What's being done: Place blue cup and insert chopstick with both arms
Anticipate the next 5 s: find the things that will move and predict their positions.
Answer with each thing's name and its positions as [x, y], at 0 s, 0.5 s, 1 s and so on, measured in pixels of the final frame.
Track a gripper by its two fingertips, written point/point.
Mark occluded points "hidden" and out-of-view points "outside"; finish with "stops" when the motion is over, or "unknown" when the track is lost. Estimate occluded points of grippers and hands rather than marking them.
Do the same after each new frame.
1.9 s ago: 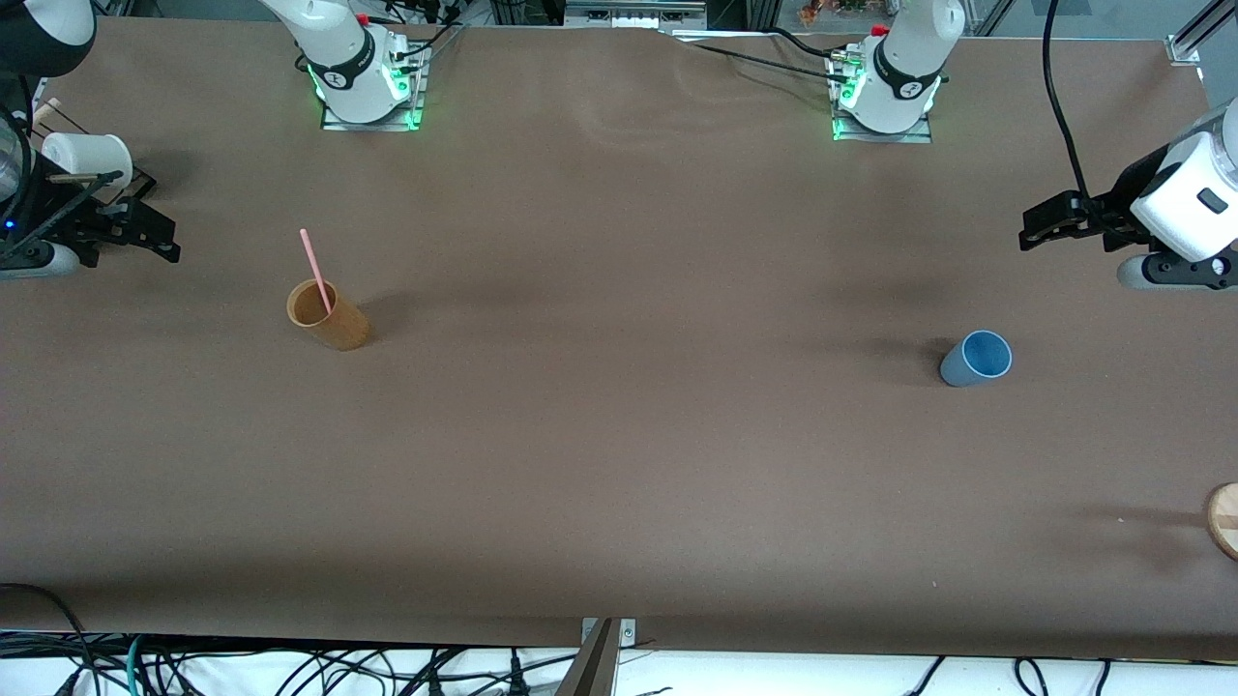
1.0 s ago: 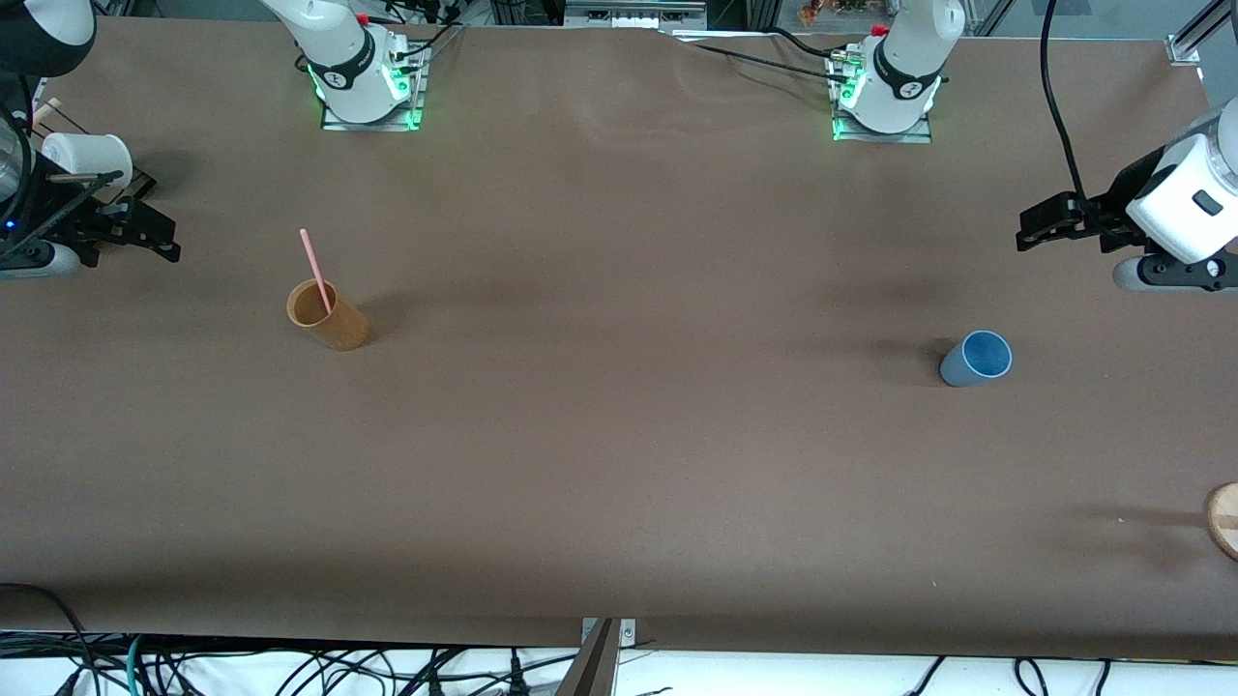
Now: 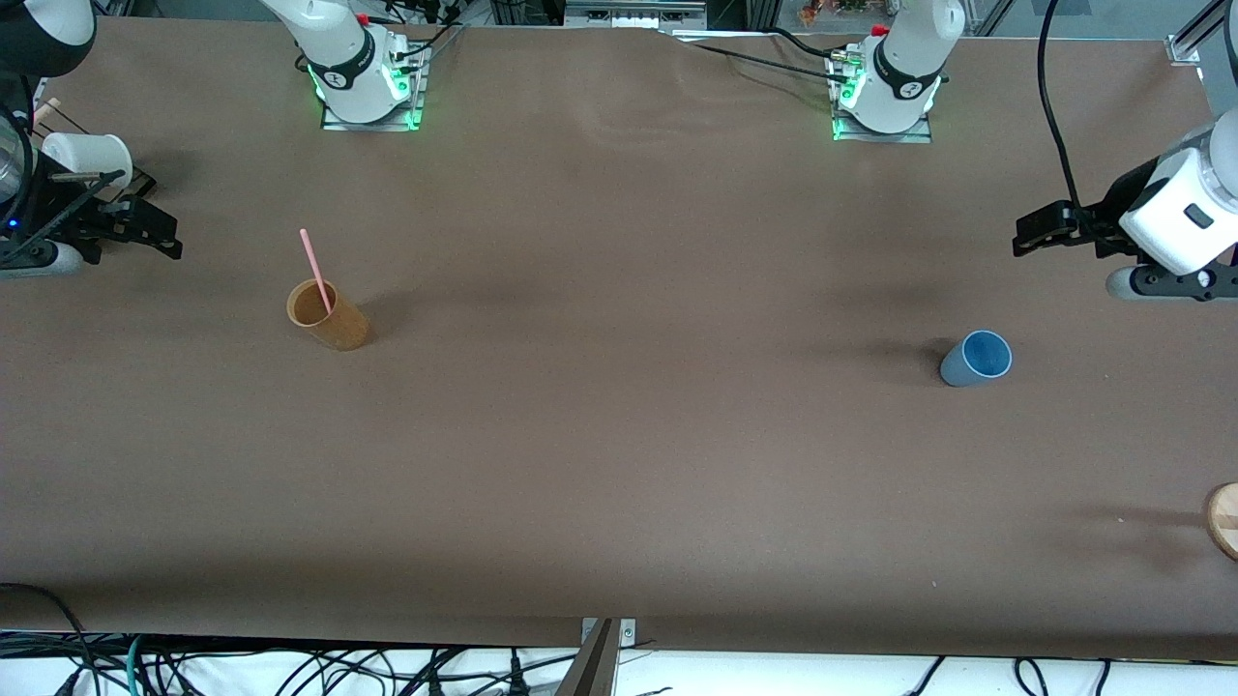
blue cup: [977, 358] [977, 358] [977, 358] [977, 358] [977, 358] [977, 358] [973, 354] [922, 359] [818, 354] hidden hidden
robot's left gripper: [1017, 248]/[1093, 250] [1009, 297]/[1078, 296] [1003, 352]/[1069, 356] [1002, 353]/[1061, 357] [982, 348]/[1036, 351] [981, 348]/[1017, 350] [996, 354]/[1000, 354] [961, 369]/[965, 369] [783, 344]/[786, 345] [640, 329]/[643, 329] [605, 328]/[608, 327]

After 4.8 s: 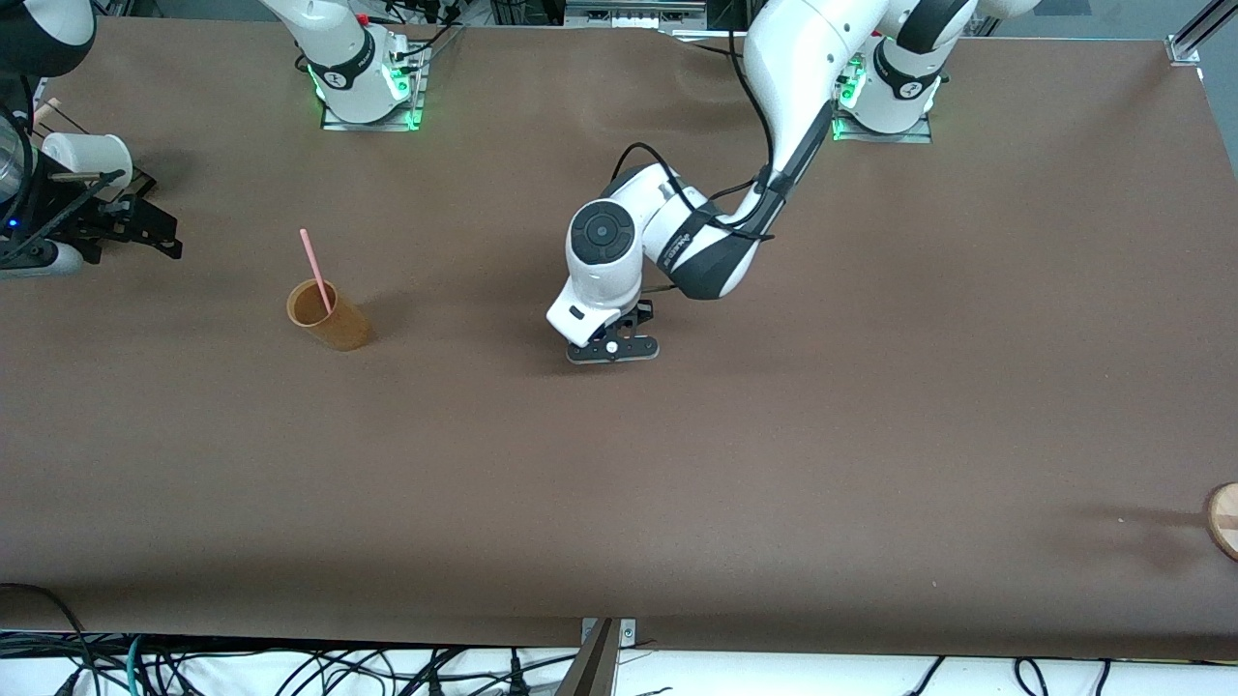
pink chopstick: [319, 284] [319, 284] [319, 284] [319, 284] [319, 284] [319, 284] [319, 284] [323, 284] [305, 272] [345, 242] [493, 253]
robot's left gripper: [608, 327]/[611, 327] [602, 332]/[612, 331] [600, 350]/[646, 346] [676, 384]/[737, 381] [826, 397]/[893, 399] [988, 378]/[1061, 379] [1066, 286]/[1142, 281] [1039, 261]/[1112, 258] [1026, 263]/[1102, 262] stops
robot's right gripper: [101, 256]/[176, 252] [101, 256]/[176, 252] [101, 256]/[176, 252] [106, 254]/[180, 250] [206, 234]/[271, 228] [278, 267]/[335, 269] [302, 266]/[335, 267] [314, 267]/[328, 268] [309, 262]/[314, 263] [310, 215]/[315, 216] [495, 223]/[500, 224]

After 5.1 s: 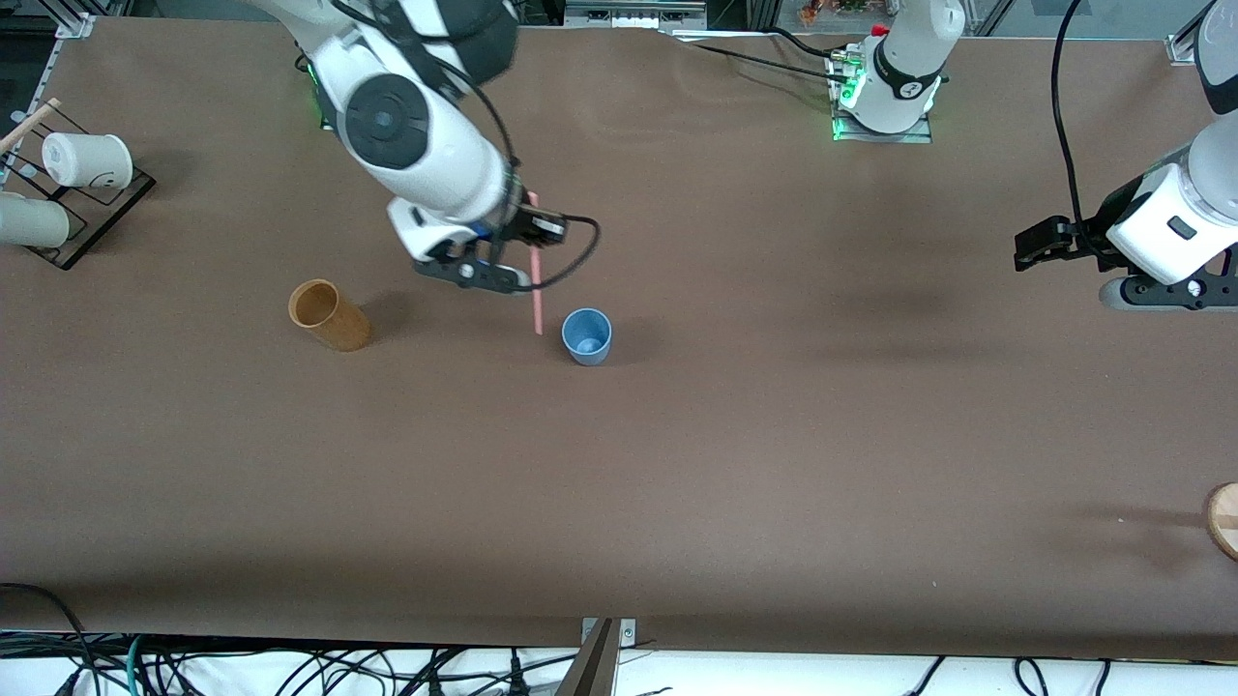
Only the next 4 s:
pink chopstick: [536, 263] [595, 291] [593, 299] [587, 305] [578, 305] stops
robot's right gripper: [535, 241]/[540, 242] [598, 265]/[603, 266] [598, 266]/[603, 268] [565, 281]/[591, 289] [498, 292]/[555, 311] [319, 296]/[386, 299] [171, 275]/[246, 275] [144, 254]/[216, 256] [148, 242]/[219, 245]

